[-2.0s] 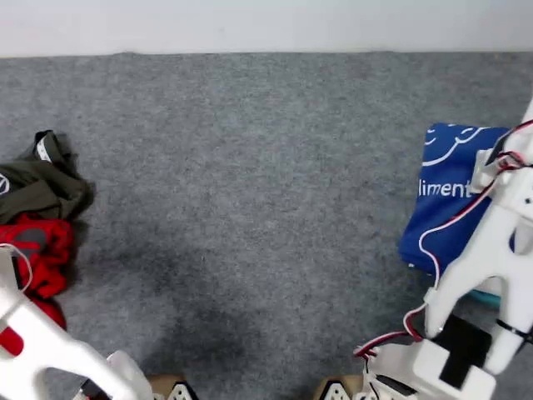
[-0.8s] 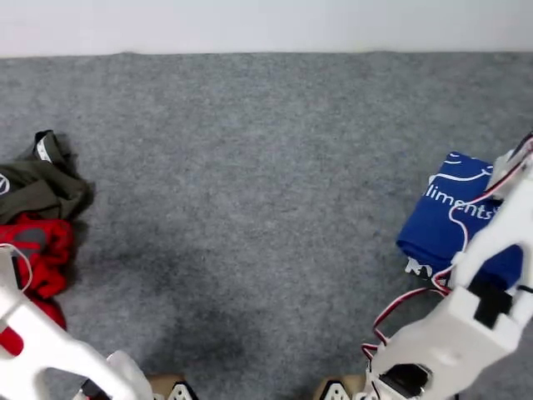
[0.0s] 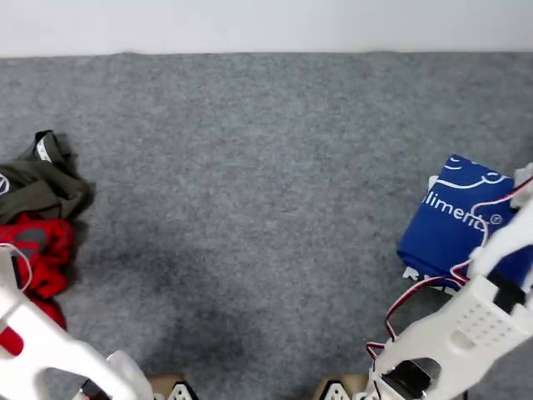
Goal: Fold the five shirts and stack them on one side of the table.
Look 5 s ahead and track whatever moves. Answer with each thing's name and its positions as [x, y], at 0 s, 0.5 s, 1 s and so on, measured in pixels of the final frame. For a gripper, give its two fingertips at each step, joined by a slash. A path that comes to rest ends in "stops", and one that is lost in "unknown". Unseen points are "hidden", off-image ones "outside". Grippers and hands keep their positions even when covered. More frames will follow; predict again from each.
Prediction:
red shirt: [27, 279] [27, 279] [27, 279] [27, 279] [27, 279] [27, 279] [27, 279] [27, 278] [29, 275] [59, 264] [124, 250]
left gripper: [22, 292]/[3, 295] [22, 292]/[3, 295] [22, 292]/[3, 295] [22, 291]/[4, 295] [29, 288]/[9, 291] [36, 284]/[14, 288] [38, 284]/[13, 287] [30, 282]/[8, 285] [30, 269]/[17, 271] [49, 249]/[40, 250] [103, 247]/[94, 246]
right gripper: [521, 207]/[531, 215] [522, 229]/[530, 237] [481, 188]/[500, 196] [412, 222]/[434, 225] [424, 199]/[445, 203] [436, 177]/[456, 180] [438, 171]/[458, 174] [423, 200]/[443, 204] [419, 217]/[439, 220] stops

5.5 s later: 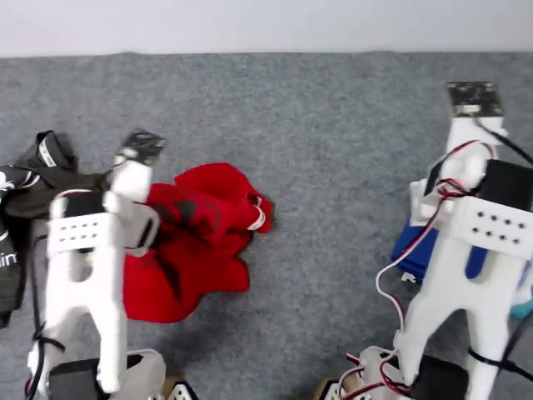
red shirt: [185, 238] [184, 239] [183, 239] [183, 239] [180, 236] [184, 223] [204, 212] [219, 211] [230, 210] stops
left gripper: [153, 245]/[145, 242] [76, 253]/[51, 252] [38, 264]/[10, 265] [28, 277]/[4, 279] [23, 277]/[2, 280] [71, 274]/[45, 270] [141, 266]/[109, 252] [139, 233]/[108, 219] [152, 220]/[122, 205] [211, 278]/[185, 259] [218, 295]/[193, 279]
right gripper: [416, 218]/[438, 220] [293, 254]/[316, 243] [230, 271]/[252, 254] [209, 275]/[227, 258] [214, 245]/[223, 237] [257, 188]/[266, 183] [312, 160]/[321, 155] [340, 155]/[348, 150] [359, 152]/[367, 147] [348, 153]/[356, 148] [346, 153]/[354, 148]

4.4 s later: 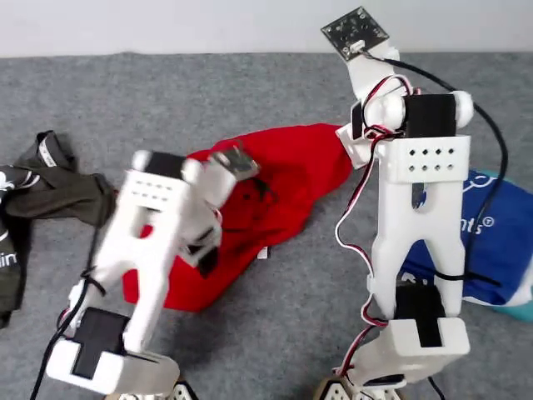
red shirt: [228, 210] [228, 210] [227, 212] [226, 214] [225, 215] [227, 214] [234, 210] [234, 209] [234, 206] [222, 176] [225, 164]
left gripper: [208, 273]/[182, 253] [222, 298]/[197, 282] [203, 282]/[181, 267] [185, 265]/[164, 253] [168, 246]/[147, 234] [186, 245]/[160, 229] [210, 291]/[185, 273] [209, 287]/[187, 271] [198, 267]/[192, 262] [141, 183]/[133, 179] [85, 128]/[76, 125]
right gripper: [348, 153]/[356, 148] [348, 153]/[356, 148] [338, 154]/[347, 149] [328, 155]/[337, 150] [321, 155]/[329, 150] [329, 153]/[337, 148] [345, 151]/[353, 146] [346, 152]/[354, 147] [346, 147]/[355, 142] [366, 97]/[376, 93] [407, 74]/[419, 70]

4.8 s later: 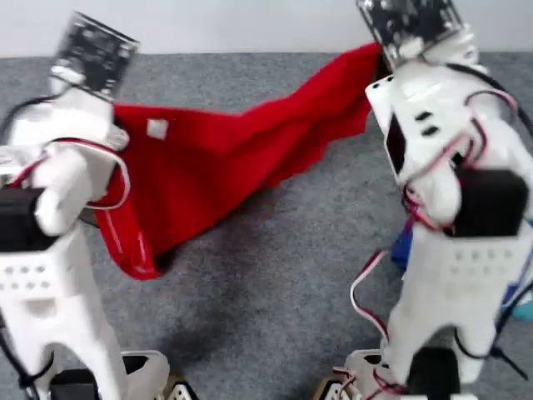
red shirt: [215, 158] [240, 174] [257, 195] [254, 233] [254, 219] [254, 204] [254, 192] [253, 182] [252, 173] [252, 169] [253, 189]
left gripper: [107, 133]/[98, 130] [52, 119]/[43, 117] [33, 117]/[23, 116] [112, 150]/[103, 147] [121, 141]/[113, 137] [130, 132]/[122, 127] [134, 121]/[127, 116] [130, 106]/[124, 101] [127, 91]/[121, 86] [127, 92]/[121, 87] [127, 110]/[120, 105]
right gripper: [378, 67]/[388, 63] [450, 86]/[465, 81] [471, 109]/[487, 103] [350, 143]/[358, 138] [343, 122]/[351, 117] [337, 100]/[344, 95] [335, 83]/[342, 78] [340, 73]/[347, 68] [345, 64]/[352, 59] [348, 60]/[355, 55] [357, 114]/[364, 109]

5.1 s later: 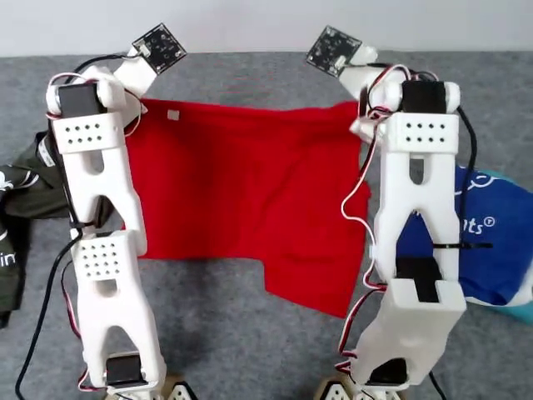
red shirt: [253, 194] [256, 208] [258, 222] stops
left gripper: [127, 113]/[120, 108] [125, 159]/[118, 154] [123, 205]/[117, 200] [122, 211]/[109, 203] [118, 210]/[100, 197] [121, 198]/[104, 185] [137, 185]/[121, 178] [143, 178]/[128, 172] [170, 183]/[157, 177] [254, 236]/[244, 227] [306, 296]/[301, 278]
right gripper: [360, 127]/[366, 122] [358, 186]/[365, 181] [357, 246]/[363, 241] [352, 254]/[366, 247] [346, 246]/[365, 236] [339, 216]/[357, 206] [336, 192]/[352, 184] [335, 179]/[351, 172] [355, 160]/[371, 155] [422, 208]/[440, 207] [462, 256]/[480, 260]

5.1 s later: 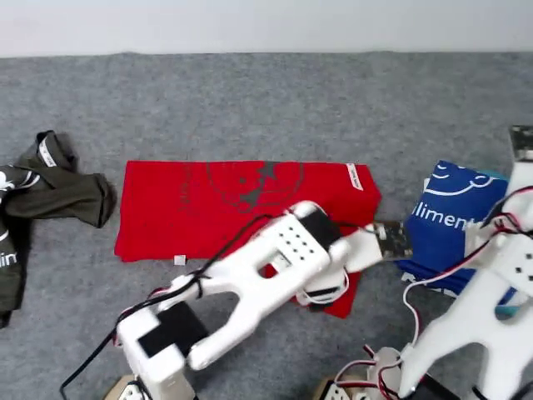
red shirt: [258, 223] [258, 222] [255, 219] [251, 213] stops
left gripper: [315, 308]/[310, 288] [314, 301]/[310, 291] [307, 278]/[304, 272] [298, 245]/[293, 239] [290, 215]/[284, 208] [293, 204]/[286, 195] [315, 224]/[305, 206] [297, 221]/[283, 202] [293, 235]/[281, 217] [300, 239]/[292, 221] [300, 237]/[297, 227]

